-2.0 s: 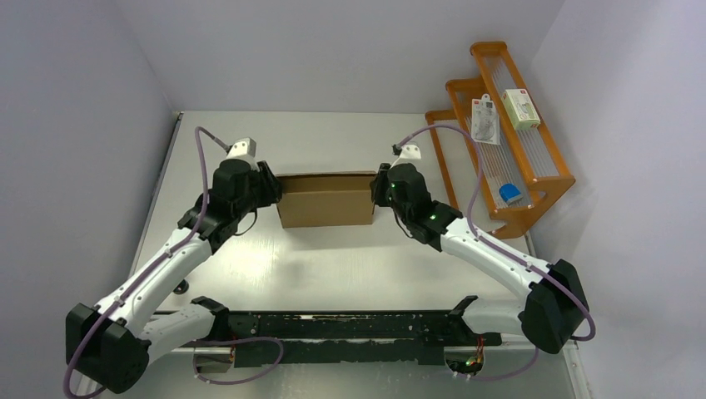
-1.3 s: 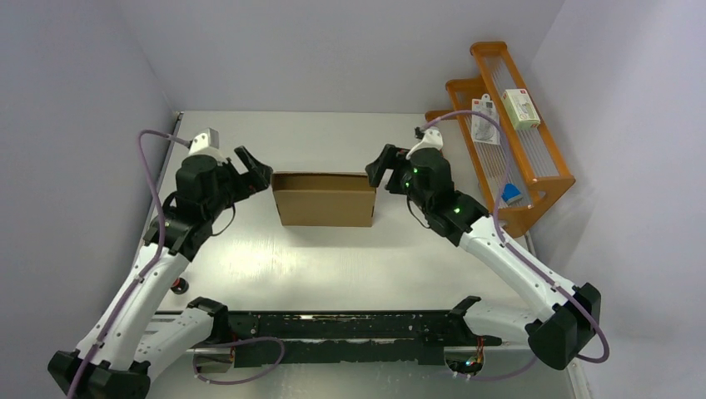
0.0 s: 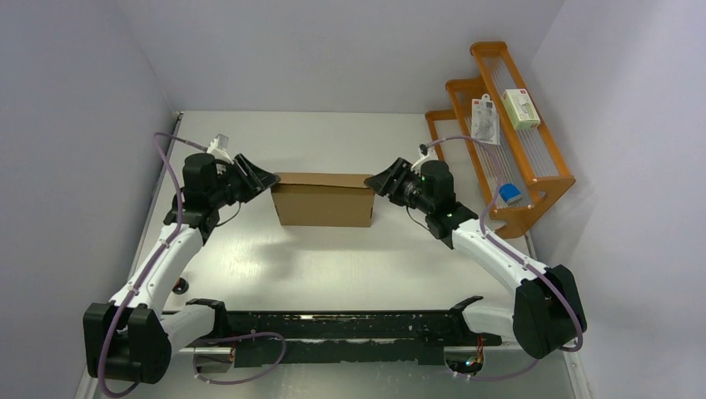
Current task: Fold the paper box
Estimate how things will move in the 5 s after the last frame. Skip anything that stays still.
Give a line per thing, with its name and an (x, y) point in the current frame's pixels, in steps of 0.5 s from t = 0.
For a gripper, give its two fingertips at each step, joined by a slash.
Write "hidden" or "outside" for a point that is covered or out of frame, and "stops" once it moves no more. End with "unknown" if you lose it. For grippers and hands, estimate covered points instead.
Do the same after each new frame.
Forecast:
robot's left gripper: (271, 184)/(279, 178) (269, 191)/(277, 186) (271, 189)/(277, 186) (272, 188)/(277, 185) (271, 189)/(276, 186) (270, 189)/(274, 186) (269, 193)/(271, 190) (267, 191)/(269, 188) (262, 188)/(266, 184) (233, 167)/(250, 160) (220, 178)/(252, 174)
robot's right gripper: (367, 181)/(378, 187) (366, 185)/(376, 189) (369, 187)/(376, 190) (371, 187)/(375, 188) (371, 187)/(375, 188) (371, 184)/(375, 186) (371, 186)/(374, 188) (371, 181)/(372, 182) (371, 178)/(373, 179) (362, 161)/(379, 158) (317, 183)/(335, 161)

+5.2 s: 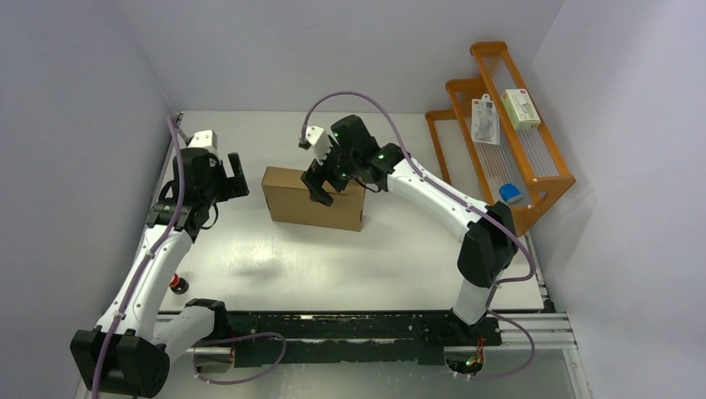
brown cardboard box: (314, 198) (313, 199) (312, 188) (314, 195) (320, 197) (325, 205) stops
robot's left gripper: (211, 185)/(244, 180) (211, 187)/(245, 181) (210, 186)/(244, 180) (197, 186)/(233, 179) (194, 187)/(229, 179) (194, 188)/(229, 180) (198, 189)/(233, 182) (198, 187)/(235, 182) (183, 189)/(221, 179) (154, 200)/(193, 188) (180, 211)/(217, 202)
robot's right gripper: (311, 198)/(326, 172) (312, 205)/(323, 180) (315, 196)/(319, 175) (320, 206)/(318, 185) (325, 214)/(322, 196) (332, 236)/(330, 209) (333, 244)/(340, 213) (378, 167)/(412, 161) (445, 160)/(479, 174) (480, 186)/(515, 200) (471, 196)/(506, 205)

